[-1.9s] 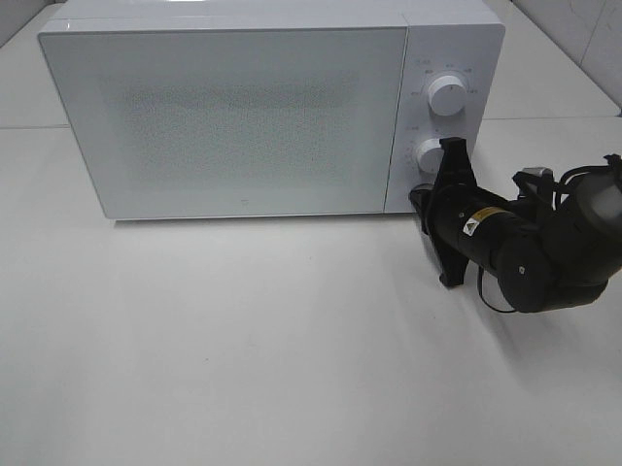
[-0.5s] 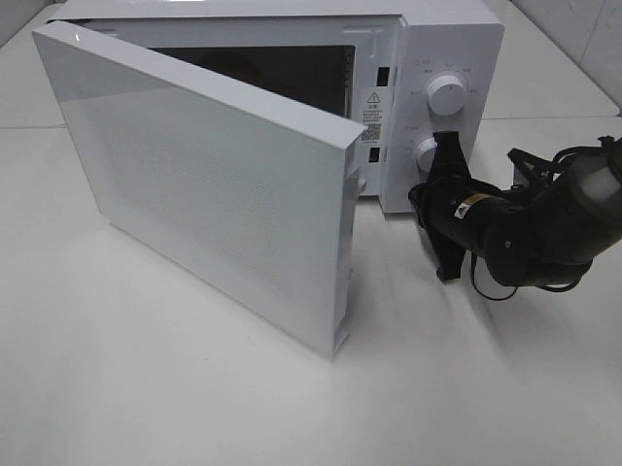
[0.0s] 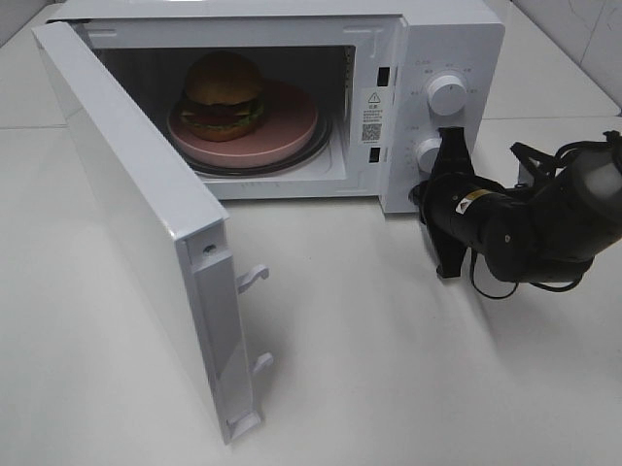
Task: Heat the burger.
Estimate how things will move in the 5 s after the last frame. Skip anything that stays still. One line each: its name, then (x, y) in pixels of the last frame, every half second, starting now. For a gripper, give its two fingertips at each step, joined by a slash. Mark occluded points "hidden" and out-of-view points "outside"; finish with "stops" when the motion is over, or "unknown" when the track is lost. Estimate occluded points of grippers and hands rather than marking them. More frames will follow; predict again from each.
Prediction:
right gripper: (414, 190)/(414, 196) (407, 185)/(408, 193) (418, 195)/(421, 203) (429, 213)/(432, 219) (408, 243)/(439, 259) (400, 275)/(446, 285) (367, 281)/(405, 271) (320, 257)/(354, 240) (278, 213)/(309, 194) (259, 203)/(287, 183) (250, 198)/(278, 180)

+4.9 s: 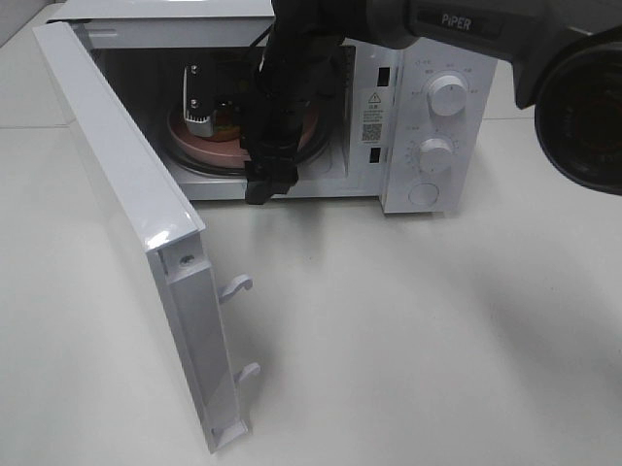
pink plate: (243, 123) (243, 123) (243, 123) (243, 123) (243, 123) (243, 123) (243, 123) (247, 123) (252, 123) (266, 129) (268, 145)
burger: (223, 97) (223, 97) (223, 97) (223, 97) (223, 97) (223, 97) (223, 97) (227, 97) (232, 97) (249, 102) (248, 118)
right gripper: (251, 200)/(279, 182) (248, 191)/(275, 176) (249, 184)/(274, 172) (253, 178)/(274, 173) (257, 161)/(268, 182) (257, 150)/(265, 180) (258, 144)/(263, 182) (261, 148)/(264, 174) (264, 152)/(264, 166) (278, 160)/(278, 171) (288, 176)/(288, 186)

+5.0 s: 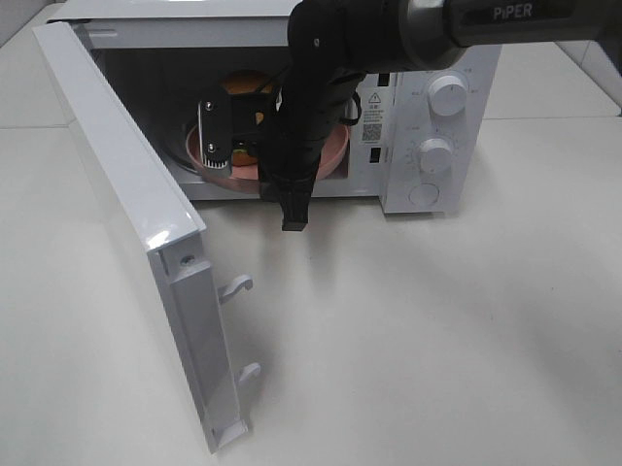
pink plate: (268, 145) (262, 139) (260, 145) (275, 158) (316, 155) (369, 173) (421, 193) (498, 196) (576, 198) (620, 199) hidden
burger: (248, 118) (242, 111) (239, 112) (252, 126) (292, 116) (344, 129) (392, 146) hidden hidden hidden hidden
right gripper: (288, 176)/(288, 186) (292, 169)/(292, 180) (298, 174)/(298, 186) (324, 186)/(324, 199) (375, 184)/(375, 197) (439, 203)/(439, 218) (500, 226)/(500, 242) outside outside outside outside

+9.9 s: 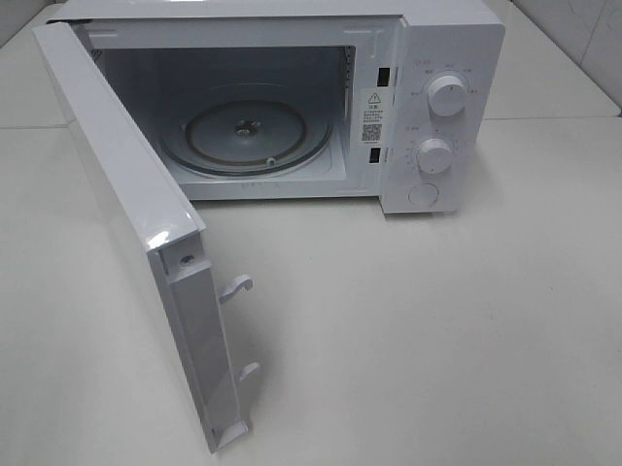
white microwave door: (134, 217) (134, 217) (134, 217) (134, 217) (134, 217) (134, 217) (134, 217) (134, 217) (134, 217) (134, 217) (146, 212)
left gripper: outside outside outside outside outside outside outside outside (23, 177)/(29, 225) (70, 180)/(70, 230) (95, 179)/(96, 230)

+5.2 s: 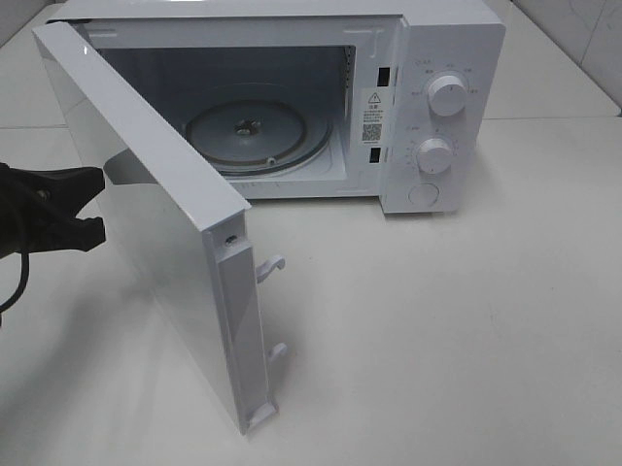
white microwave door: (155, 209) (184, 191) (212, 168) (228, 140) (232, 127) stops
left gripper: (101, 179)/(103, 230) (115, 161)/(121, 208) (147, 156)/(159, 198) (182, 150)/(202, 185) (205, 130)/(231, 159) (220, 135)/(246, 166) (228, 131)/(256, 159) (254, 121)/(286, 150) (282, 104)/(315, 138) (311, 93)/(345, 129) (327, 84)/(365, 118)

